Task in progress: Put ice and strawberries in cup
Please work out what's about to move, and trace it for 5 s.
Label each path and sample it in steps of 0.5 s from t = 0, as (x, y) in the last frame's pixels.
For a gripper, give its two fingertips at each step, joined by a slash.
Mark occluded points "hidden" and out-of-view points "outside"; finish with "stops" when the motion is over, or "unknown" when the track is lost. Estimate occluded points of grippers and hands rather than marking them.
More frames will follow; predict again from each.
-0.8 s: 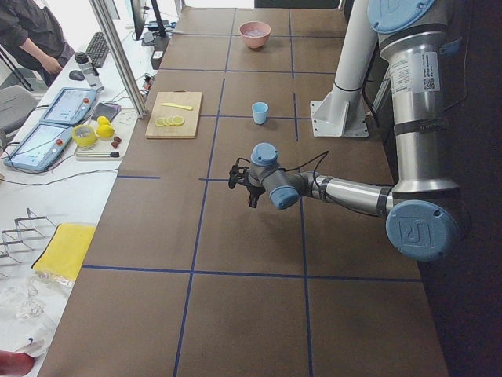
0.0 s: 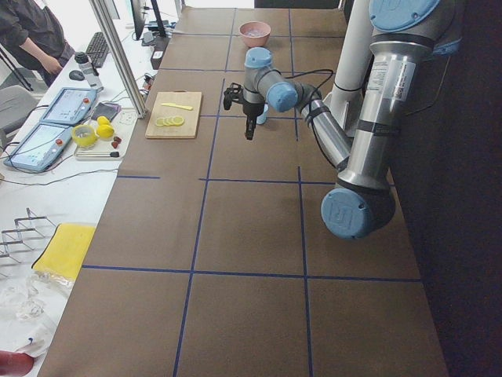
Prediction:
small red strawberry: (249, 136) (252, 116) (255, 97) (258, 97) hidden hidden hidden hidden hidden hidden hidden
black robot gripper: (249, 140)/(249, 136) (253, 119)/(251, 116) (257, 100)/(254, 97) (260, 100)/(257, 98) (263, 102)/(259, 100) (258, 110)/(256, 107) (248, 122)/(247, 120) (219, 162)/(217, 158) (204, 199)/(202, 194) (210, 227)/(209, 221) (216, 254)/(216, 248)

